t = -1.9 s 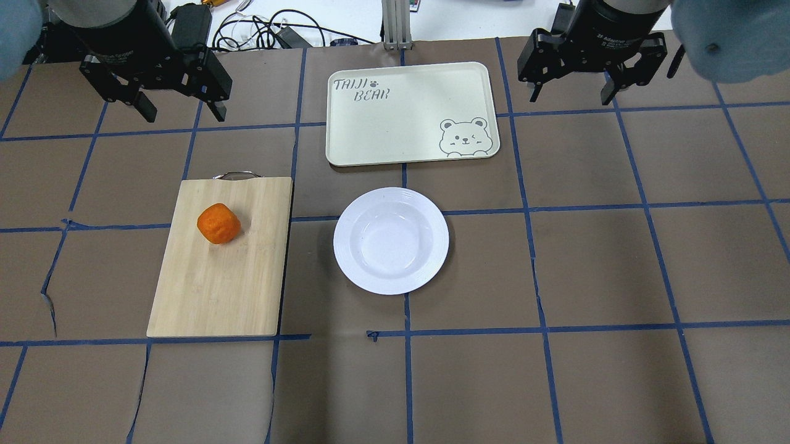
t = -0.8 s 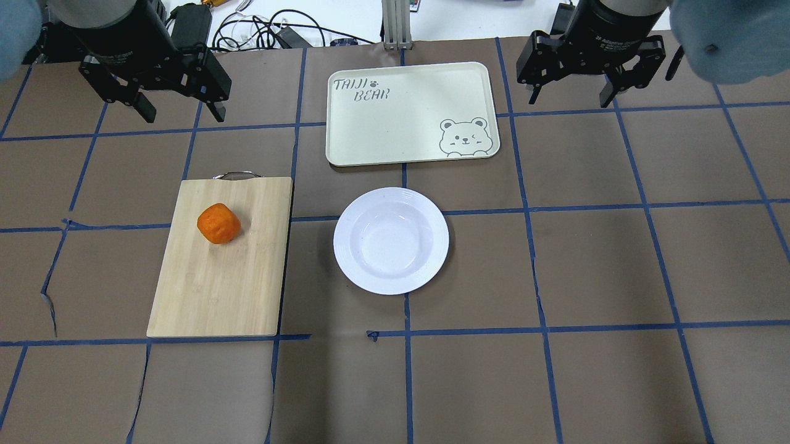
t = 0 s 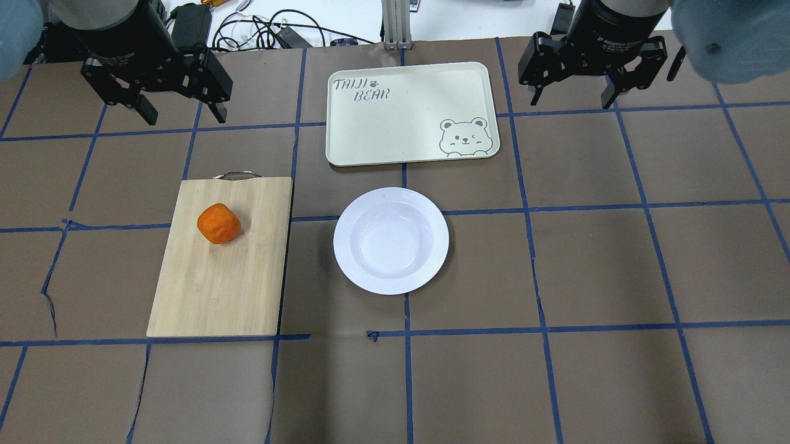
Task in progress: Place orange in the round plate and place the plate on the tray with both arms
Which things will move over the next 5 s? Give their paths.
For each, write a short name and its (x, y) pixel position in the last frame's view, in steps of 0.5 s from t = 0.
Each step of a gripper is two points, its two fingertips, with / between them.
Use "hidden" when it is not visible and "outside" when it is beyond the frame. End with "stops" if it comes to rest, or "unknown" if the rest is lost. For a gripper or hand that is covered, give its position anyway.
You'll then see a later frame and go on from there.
robot's left gripper: (157, 121)/(221, 118) (156, 121)/(220, 118) (159, 131)/(221, 128) (168, 168)/(224, 163) (172, 197)/(223, 188) (173, 215)/(220, 204) (183, 224)/(227, 213) (187, 227)/(231, 214) (185, 221)/(229, 207) (188, 228)/(232, 214) (192, 238)/(235, 224)

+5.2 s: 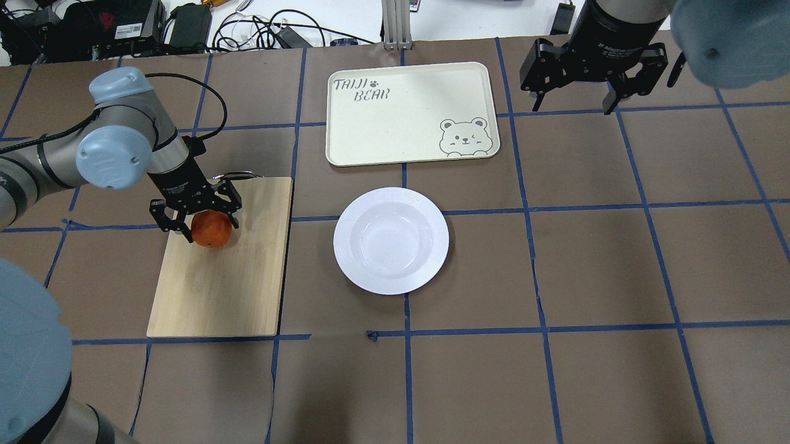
orange: (211, 228) (219, 215) (272, 180) (346, 194) (380, 221) (391, 247) (393, 253) stops
robot's left gripper: (193, 239)/(236, 225) (195, 229)/(229, 216) (257, 194)/(289, 175) (338, 209)/(369, 188) (367, 231)/(400, 211) (330, 194)/(372, 171) (224, 138)/(271, 119) (166, 128)/(218, 111) (143, 124)/(200, 109) (142, 131)/(200, 116) (140, 138)/(200, 127)
robot's right gripper: (537, 106)/(602, 109) (537, 108)/(602, 112) (537, 108)/(602, 112) (537, 109)/(602, 112) (538, 110)/(603, 113) (536, 109)/(601, 113) (501, 127)/(558, 135) (460, 185)/(506, 195) (428, 217)/(469, 230) (417, 229)/(457, 241) (414, 236)/(451, 247)

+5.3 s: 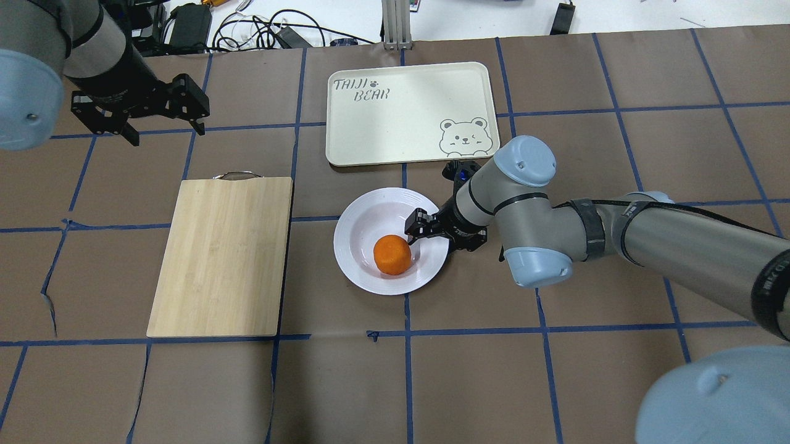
orange: (393, 254) (389, 254) (388, 244) (385, 201) (390, 141) (398, 100) (402, 115) stops
white round plate: (391, 241) (387, 241) (388, 232) (395, 193) (404, 135) (412, 94) (417, 110) stops
robot's left gripper: (140, 141)/(200, 130) (140, 142)/(200, 131) (149, 146)/(208, 136) (167, 147)/(227, 141) stops
robot's right gripper: (411, 239)/(445, 249) (415, 244)/(434, 249) (420, 238)/(426, 240) (429, 199)/(432, 201) (431, 135)/(434, 136) (443, 101)/(445, 103) (446, 118)/(448, 120) (441, 107)/(457, 118) (466, 76)/(506, 89) (515, 67)/(571, 70) (536, 84)/(602, 82)

